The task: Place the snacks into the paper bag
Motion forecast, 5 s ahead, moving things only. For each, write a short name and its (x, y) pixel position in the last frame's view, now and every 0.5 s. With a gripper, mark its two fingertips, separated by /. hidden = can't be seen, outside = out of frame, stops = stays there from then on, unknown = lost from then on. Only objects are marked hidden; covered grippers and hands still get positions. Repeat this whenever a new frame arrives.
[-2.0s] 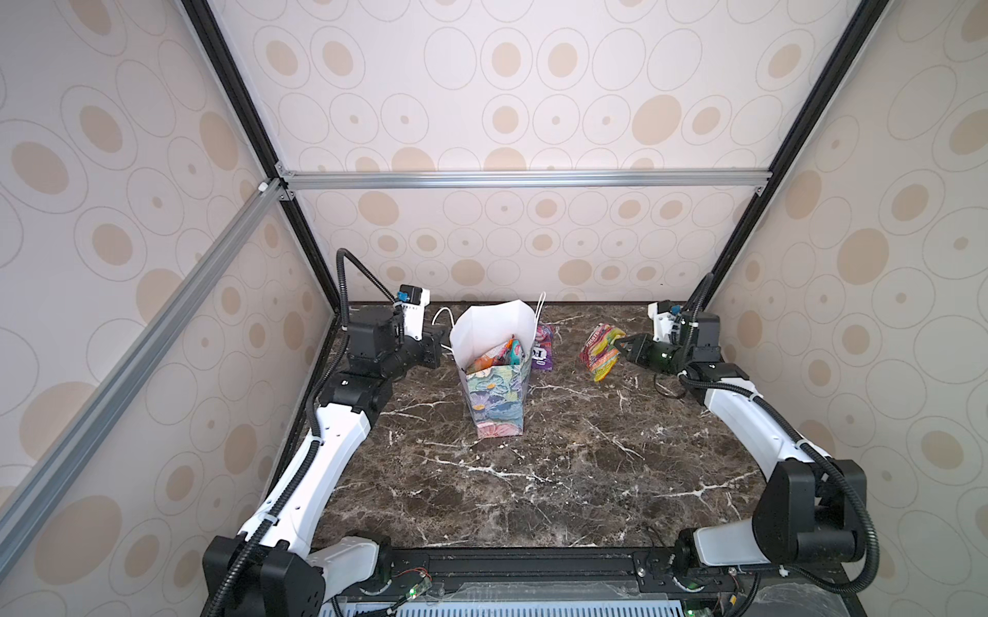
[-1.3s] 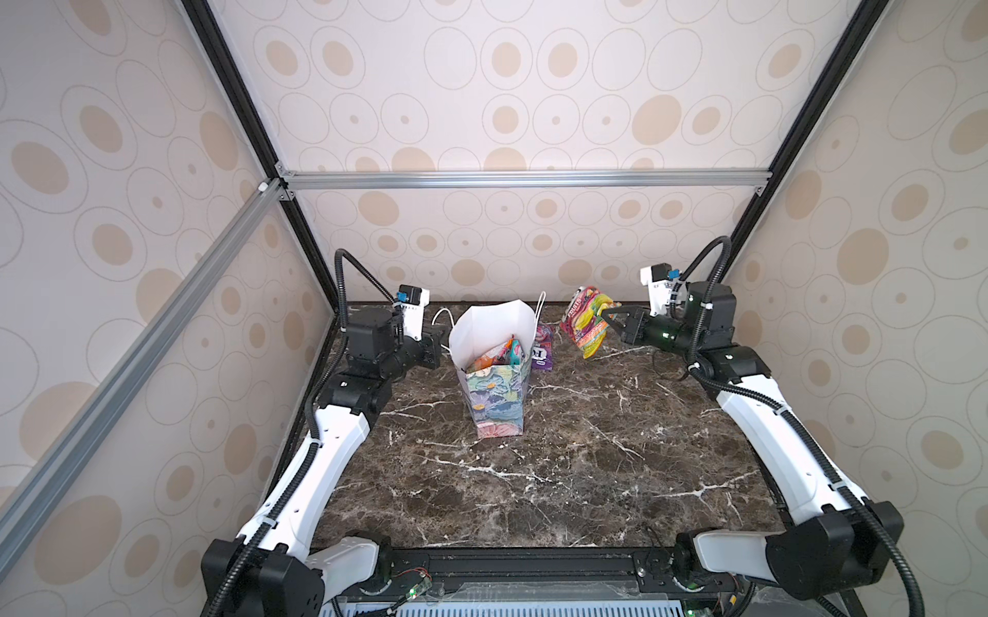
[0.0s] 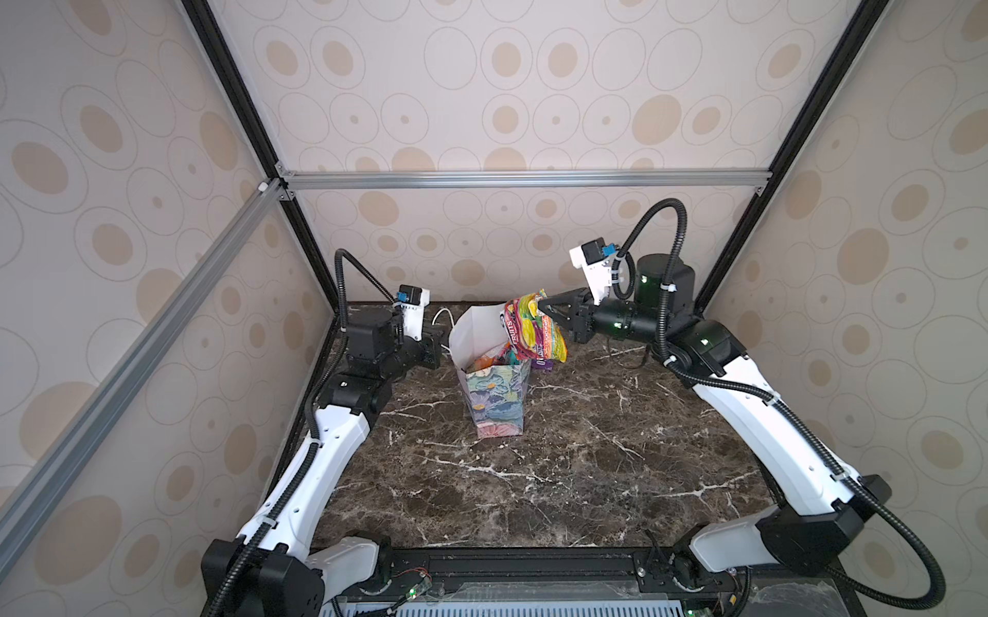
yellow and pink snack packet: (533, 330) (513, 334) (502, 343) (495, 361) stops
robot's right gripper: (539, 304)/(540, 304) (509, 301)/(509, 300) (495, 317)/(496, 317) (486, 315)/(501, 305) (530, 312)/(551, 299) (581, 332)/(602, 330) (565, 358)/(583, 359) (550, 358)/(566, 359) (542, 361)/(556, 363) (541, 358)/(548, 360) (543, 358)/(544, 358)

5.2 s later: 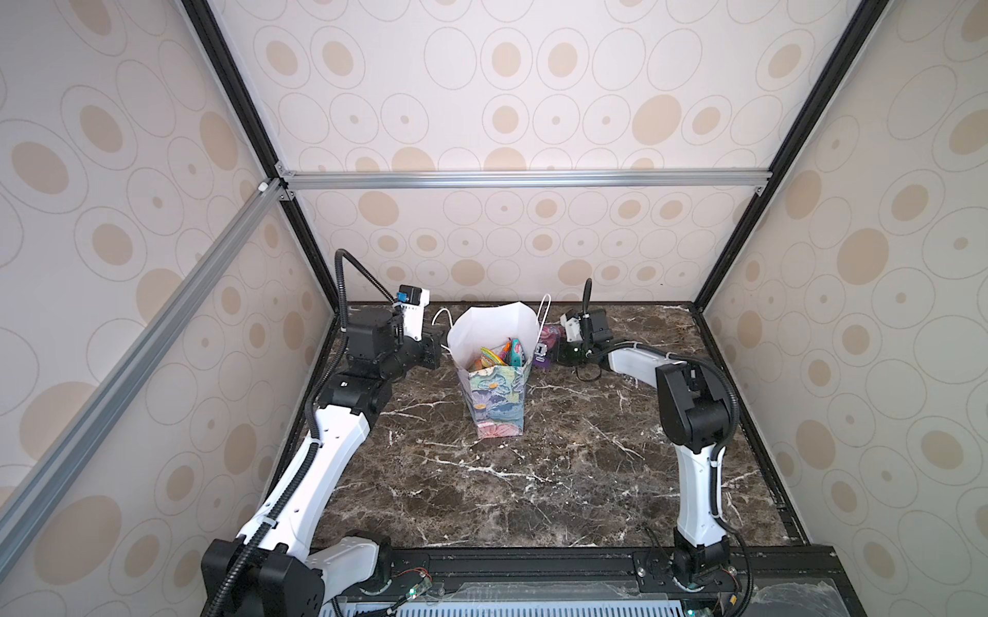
purple snack packet: (543, 346) (556, 329) (569, 293) (553, 278) (518, 285) (494, 303) (485, 336) (487, 344) stops
robot's left gripper: (447, 328)/(448, 329) (447, 328)/(448, 329) (447, 328)/(448, 329) (447, 328)/(448, 329) (447, 328)/(448, 329) (447, 328)/(448, 329) (447, 329)/(448, 329) (447, 328)/(448, 329) (425, 309)/(453, 315) (407, 297)/(444, 299) (445, 316)/(464, 317)
robot's right gripper: (546, 355)/(547, 355) (559, 324)/(560, 324) (580, 288)/(581, 288) (577, 237)/(578, 237) (520, 265)/(520, 265) (497, 289)/(497, 288) (489, 321)/(490, 320) (489, 318)/(500, 308) (544, 301)/(562, 289) (578, 316)/(603, 306) (533, 321)/(555, 316)

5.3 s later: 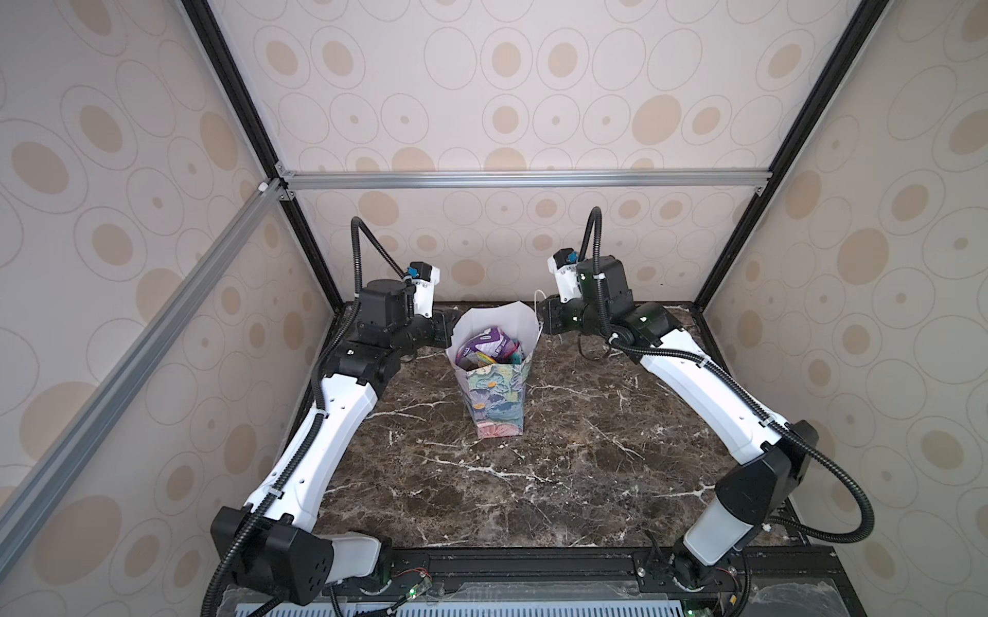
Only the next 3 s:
purple snack packet: (488, 346) (489, 325) (465, 324) stops
colorful paper bag: (494, 369) (491, 353) (468, 344) stops
robot's left gripper: (457, 314)/(459, 314) (466, 274)/(467, 274) (446, 279)/(453, 280) (399, 264)/(445, 266) (332, 339)/(383, 328) (353, 410)/(394, 402) (372, 393)/(412, 390)
robot's right gripper: (538, 308)/(539, 307) (501, 287)/(502, 287) (482, 292)/(489, 289) (502, 285)/(528, 275) (636, 331)/(671, 332) (641, 401)/(674, 403) (622, 399)/(660, 397)

